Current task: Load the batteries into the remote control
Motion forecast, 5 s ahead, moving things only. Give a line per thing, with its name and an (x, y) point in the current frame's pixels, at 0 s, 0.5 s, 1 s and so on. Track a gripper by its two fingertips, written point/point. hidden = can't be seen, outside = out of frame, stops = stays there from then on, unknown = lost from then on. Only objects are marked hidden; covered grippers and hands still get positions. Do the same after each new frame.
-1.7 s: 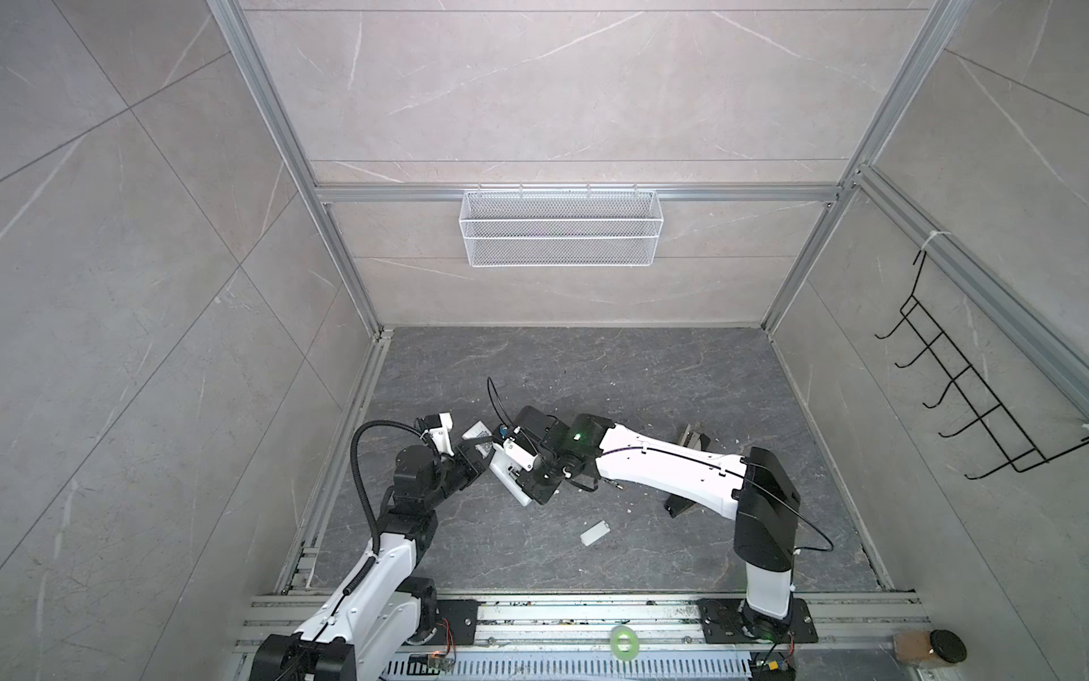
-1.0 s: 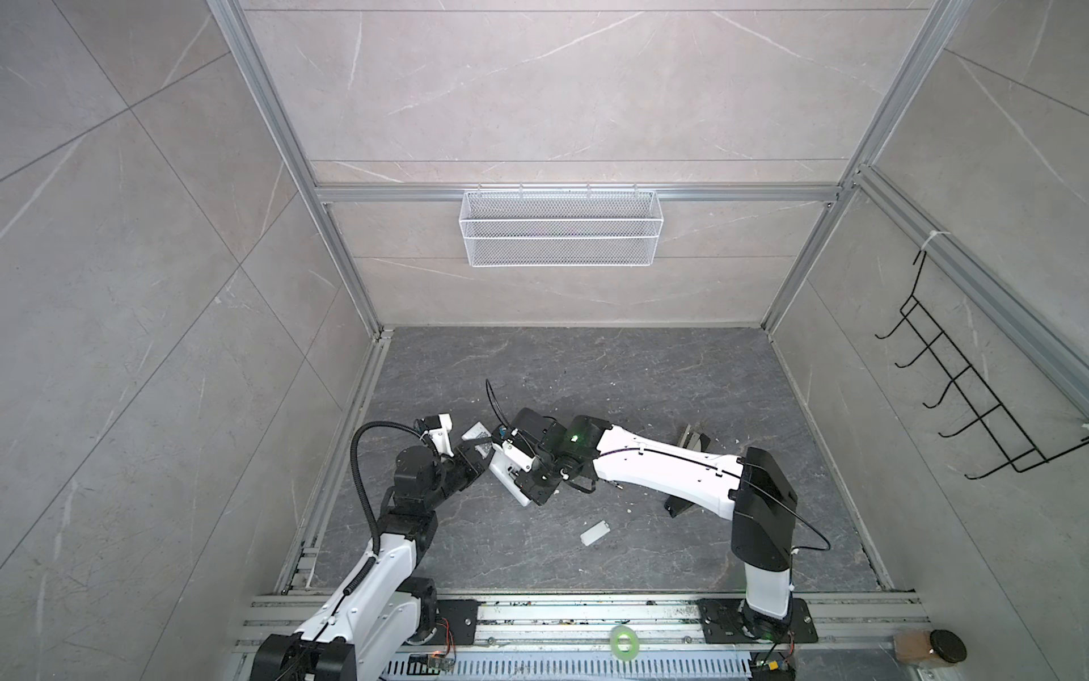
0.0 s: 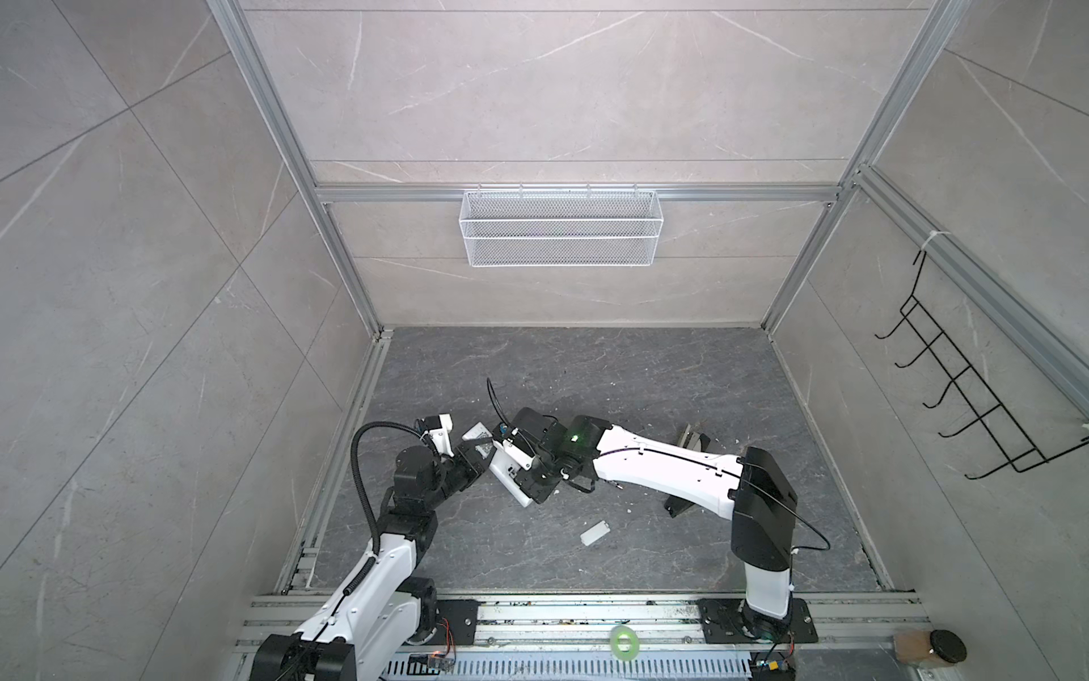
white remote control: (500, 465) (500, 465) (501, 465) (502, 464) (504, 462) (506, 459) (507, 458) (507, 458) (510, 455) (515, 449) (517, 447)
left gripper: (495, 439)/(488, 453) (495, 439)/(488, 453) (496, 439)/(489, 453) (497, 439)/(490, 453) (498, 437)/(492, 451) (498, 435)/(493, 450) (499, 434)/(493, 449) (499, 434)/(493, 449) (502, 430)/(498, 445) (510, 420)/(506, 436) (514, 415)/(508, 430)
right gripper: (512, 478)/(519, 472) (512, 478)/(519, 472) (512, 478)/(519, 472) (512, 478)/(519, 471) (513, 477)/(520, 470) (514, 476)/(520, 469) (514, 475)/(521, 468) (515, 475)/(521, 468) (520, 473)/(526, 466) (530, 469)/(536, 462) (533, 467)/(538, 461)

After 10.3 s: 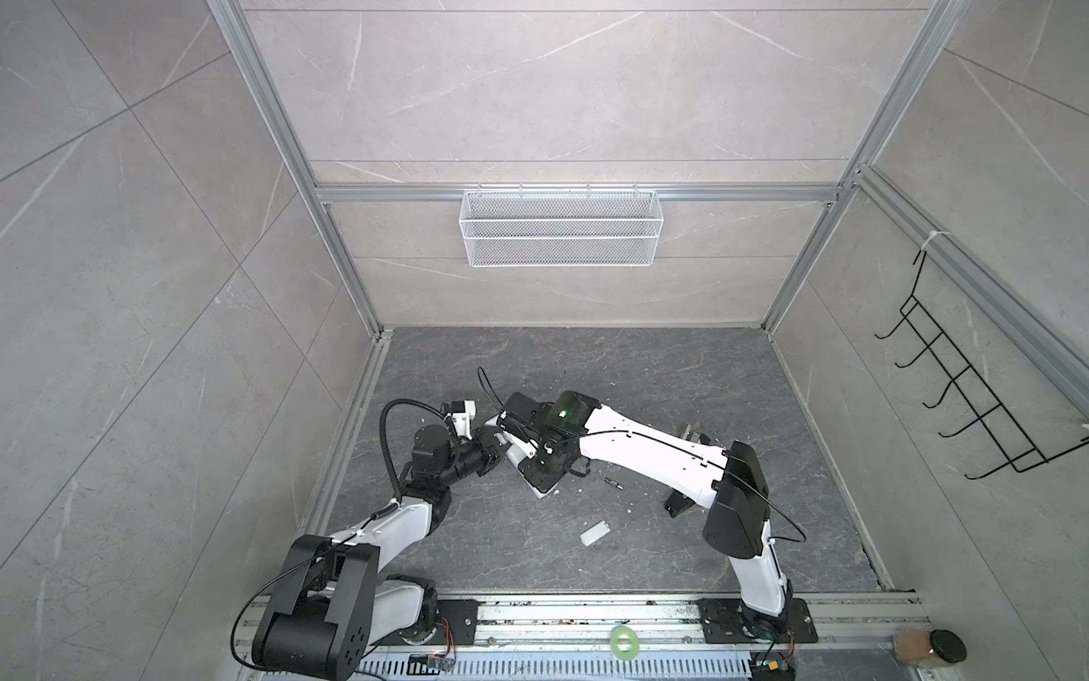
left gripper: (514, 429)/(509, 443) (514, 429)/(509, 443) (514, 429)/(509, 443) (514, 429)/(510, 443) (519, 429)/(515, 443) (528, 427)/(523, 441) (531, 434)/(526, 446) stops
right gripper: (529, 475)/(534, 470) (529, 475)/(534, 470) (529, 474)/(534, 469) (529, 471)/(534, 466) (538, 476)/(543, 471) (556, 494)/(561, 488) (549, 500)/(551, 493) (544, 504)/(546, 497) stops

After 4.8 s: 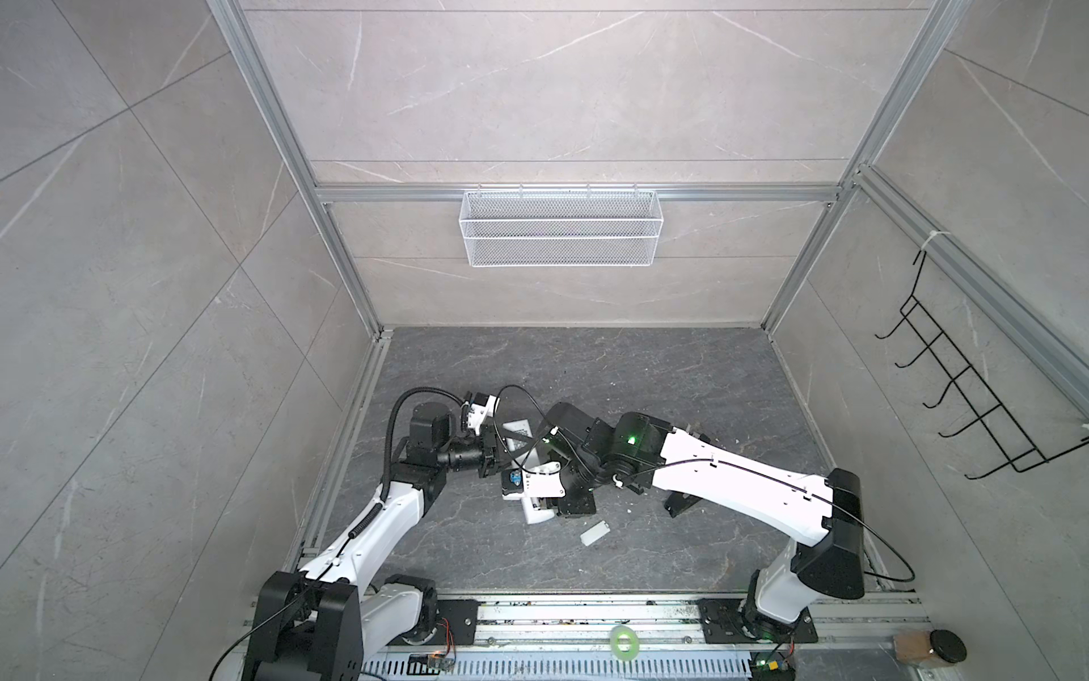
right gripper: (538, 504)/(539, 497) (536, 503)/(538, 496) (535, 501)/(536, 494) (533, 501)/(535, 494) (533, 502)/(534, 495) (531, 502)/(533, 495) (531, 502)/(533, 495) (535, 502)/(536, 495) (538, 501)/(540, 494) (563, 494)/(567, 489) (596, 481)/(601, 476)

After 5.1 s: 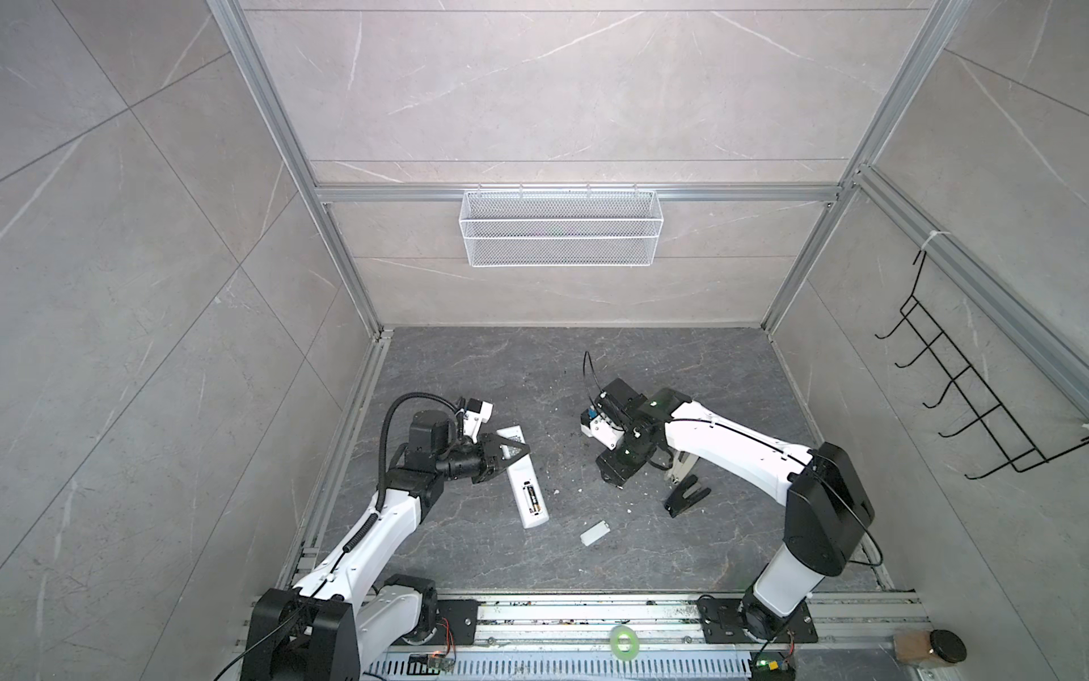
right gripper: (602, 478)/(607, 473) (604, 484)/(609, 479) (602, 487)/(607, 482) (588, 478)/(591, 472) (587, 467)/(593, 462) (589, 477)/(596, 473) (588, 485)/(599, 481) (585, 491)/(601, 488) (583, 483)/(603, 492) (589, 474)/(607, 495) (600, 486)/(611, 502)

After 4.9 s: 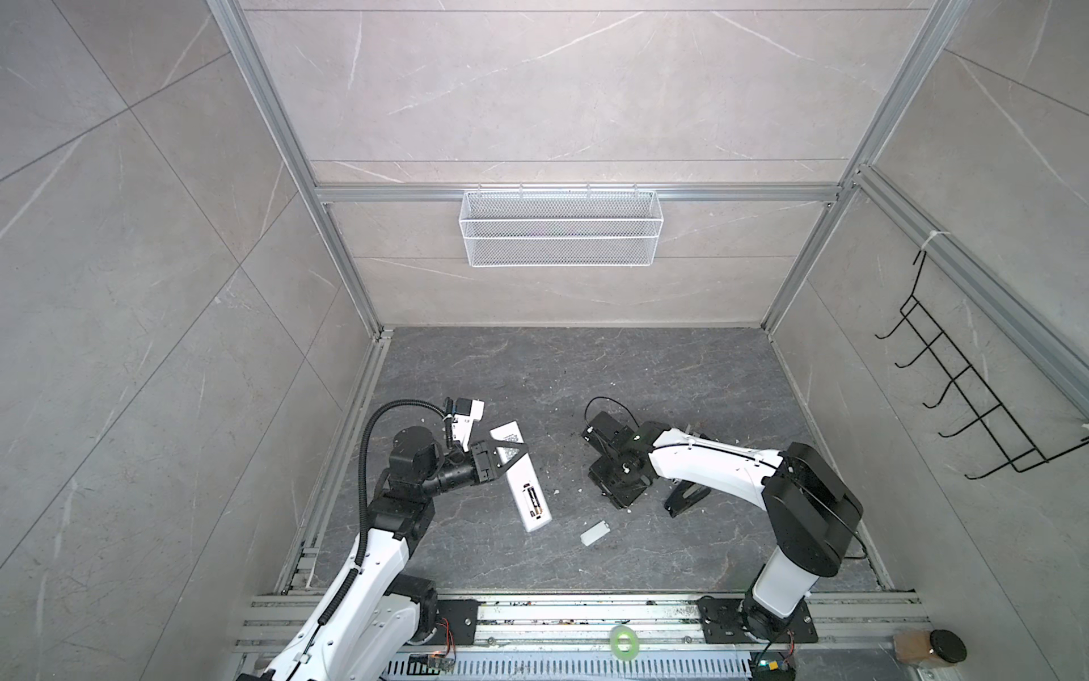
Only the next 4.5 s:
right gripper: (599, 485)/(611, 502) (602, 489)/(613, 502) (606, 497)/(618, 507) (609, 501)/(624, 506) (609, 501)/(623, 501) (607, 501)/(621, 499) (597, 478)/(612, 475) (601, 484)/(619, 482) stops

